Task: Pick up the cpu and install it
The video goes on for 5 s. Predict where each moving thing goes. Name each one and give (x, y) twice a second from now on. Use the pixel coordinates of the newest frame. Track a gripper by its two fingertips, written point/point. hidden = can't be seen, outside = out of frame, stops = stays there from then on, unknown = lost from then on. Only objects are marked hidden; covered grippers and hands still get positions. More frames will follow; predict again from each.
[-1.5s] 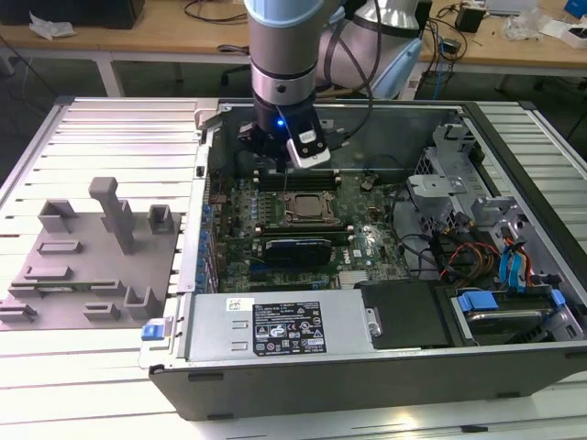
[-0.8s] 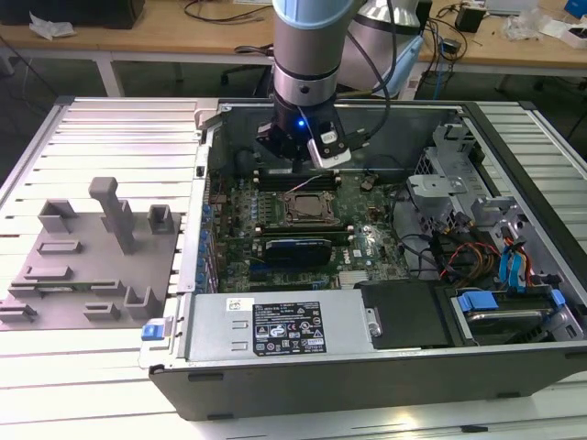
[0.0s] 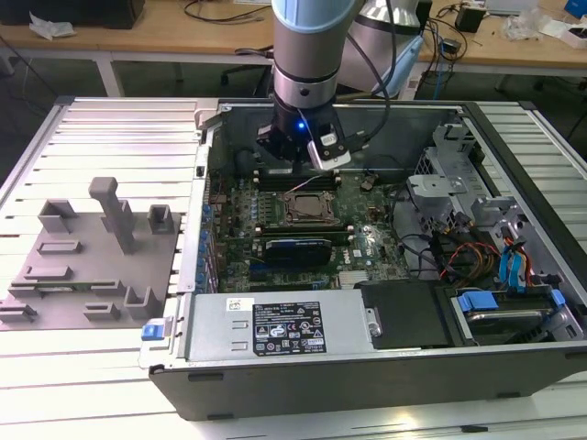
gripper: (297, 172)/(297, 172) (297, 172)/(297, 172) (297, 173)/(297, 173) (297, 174)/(296, 174) (297, 174)/(296, 174) (298, 177)/(297, 177) (300, 178)/(299, 178) (303, 180)/(303, 180) stops

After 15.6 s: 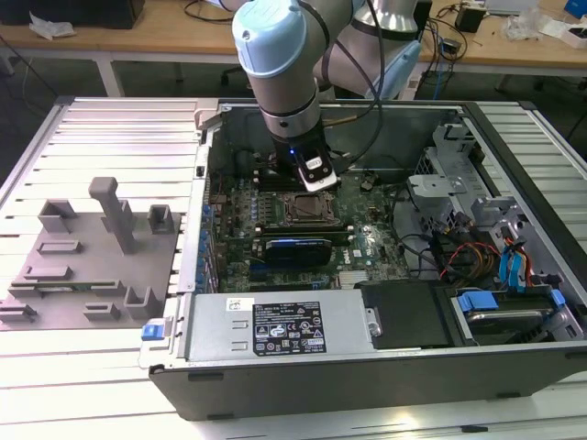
gripper: (314, 191)/(313, 191) (314, 191)/(313, 191) (314, 189)/(314, 189) (314, 190)/(314, 190) (316, 197)/(316, 197) (317, 202)/(317, 202) (314, 203)/(313, 203) (309, 204)/(309, 204) (310, 199)/(310, 199) (311, 197)/(310, 197) (303, 198)/(303, 198)

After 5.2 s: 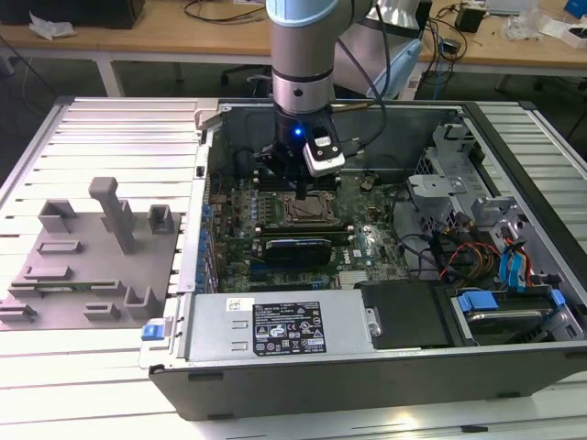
gripper: (302, 198)/(301, 198) (305, 198)/(304, 198) (312, 198)/(311, 198) (312, 196)/(312, 196) (313, 192)/(312, 192) stops

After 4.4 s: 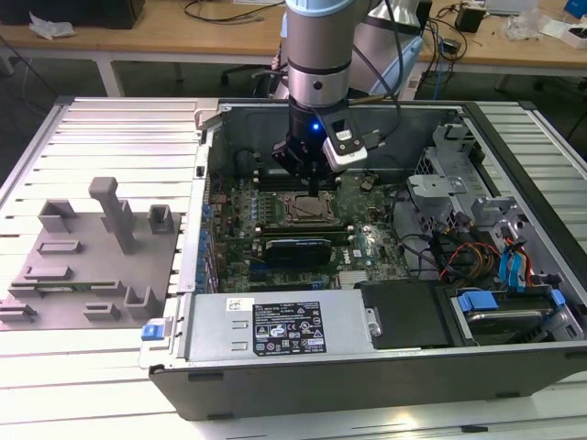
gripper: (313, 195)/(313, 195) (314, 191)/(314, 191) (314, 191)/(314, 191) (314, 193)/(314, 193) (315, 195)/(314, 195) (315, 197)/(315, 197) (316, 210)/(316, 210) (314, 212)/(314, 212) stops

